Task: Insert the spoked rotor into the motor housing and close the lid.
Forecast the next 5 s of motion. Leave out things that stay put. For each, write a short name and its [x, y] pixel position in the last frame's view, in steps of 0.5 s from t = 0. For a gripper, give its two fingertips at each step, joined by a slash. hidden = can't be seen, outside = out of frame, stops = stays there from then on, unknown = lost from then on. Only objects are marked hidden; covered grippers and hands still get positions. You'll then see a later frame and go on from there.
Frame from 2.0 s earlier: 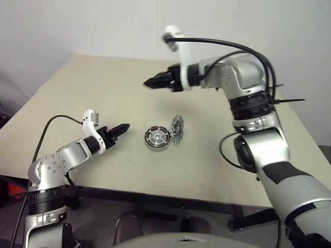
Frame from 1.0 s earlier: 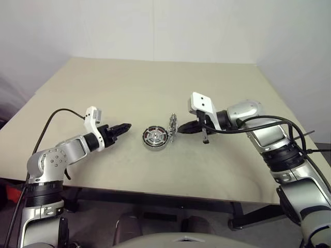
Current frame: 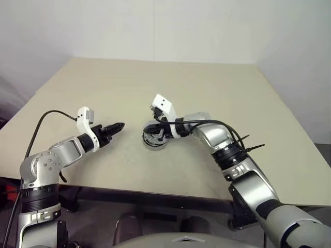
left gripper: [125, 123]/[123, 125] [119, 120]/[118, 122] [121, 118]/[119, 120] [123, 118]/[122, 120] [123, 118]/[121, 120] [122, 119]/[120, 120] [122, 119]/[120, 120] [127, 120]/[126, 122] [133, 122]/[131, 123] [146, 126]/[144, 128] [148, 130]/[145, 132]
right gripper: [143, 131]/[144, 130] [142, 133]/[143, 132] [146, 131]/[147, 129] [146, 134]/[150, 125] [145, 139]/[152, 123] [145, 139]/[152, 124] [144, 139]/[149, 124] [144, 140]/[149, 125] stops

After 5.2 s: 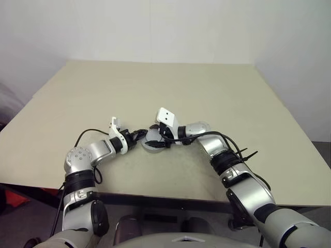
left gripper: [148, 130]/[146, 132] [148, 132]/[146, 134] [145, 132]/[143, 134] [142, 131]/[140, 133] [138, 129]/[136, 131] [133, 127]/[131, 129] [131, 125]/[129, 127] [142, 119]/[140, 121] [153, 128]/[151, 130] [153, 131]/[150, 133] [152, 131]/[149, 133]
right gripper: [144, 143]/[149, 128] [145, 144]/[150, 128] [149, 134]/[156, 122] [152, 125]/[161, 115] [154, 124]/[162, 115] [151, 136]/[158, 122] [149, 142]/[154, 126] [149, 142]/[154, 127] [149, 142]/[154, 127] [149, 143]/[154, 127] [149, 118]/[157, 108]

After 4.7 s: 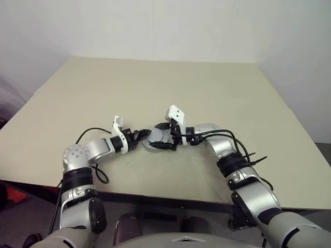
round grey motor housing: [156, 140] [156, 140] [156, 141] [156, 141] [156, 141] [155, 140] [153, 138] [153, 136] [151, 125] [141, 111] [142, 112]
grey hinged lid: [156, 137] [156, 137] [156, 137] [156, 137] [156, 137] [155, 137] [153, 135] [152, 132] [151, 122] [141, 107] [142, 108]
left gripper: [152, 131]/[149, 133] [152, 131]/[149, 133] [149, 130]/[146, 132] [148, 131]/[146, 133] [147, 131]/[145, 133] [144, 131]/[142, 133] [141, 132]/[139, 134] [139, 131]/[137, 133] [133, 124]/[132, 126] [122, 117]/[121, 119] [129, 106]/[129, 120]
right gripper: [149, 144]/[154, 127] [149, 101]/[159, 96] [161, 125]/[163, 126] [158, 131]/[160, 132] [158, 136]/[160, 138] [153, 135]/[156, 140] [148, 131]/[153, 141] [150, 128]/[153, 139] [150, 116]/[151, 128] [142, 102]/[143, 113] [141, 102]/[143, 114]

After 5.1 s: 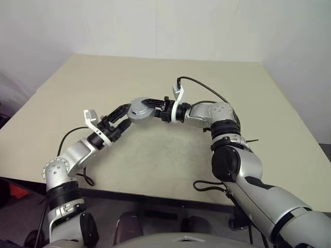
round grey motor housing: [142, 112] [142, 110] [142, 109] [136, 111] [107, 113] [91, 122] [85, 126] [85, 131] [100, 125] [89, 129] [89, 128]
grey hinged lid: [142, 108] [142, 106] [142, 105] [136, 108] [107, 111] [90, 120] [83, 125] [84, 129] [99, 123] [88, 126] [89, 126]
left gripper: [131, 104]/[130, 120] [138, 102]/[136, 118] [142, 103]/[140, 117] [137, 106]/[135, 119] [108, 108]/[108, 122] [90, 115]/[93, 128] [81, 117]/[87, 130] [82, 124]/[87, 140] [140, 131]/[130, 143] [144, 133]/[130, 130] [146, 134]/[131, 128]
right gripper: [141, 102]/[143, 114] [142, 100]/[144, 112] [142, 98]/[145, 111] [142, 96]/[149, 111] [149, 98]/[158, 110] [150, 99]/[159, 111] [151, 103]/[159, 114] [152, 105]/[161, 116] [156, 112]/[159, 115] [179, 135]/[184, 122] [181, 139]/[185, 125]

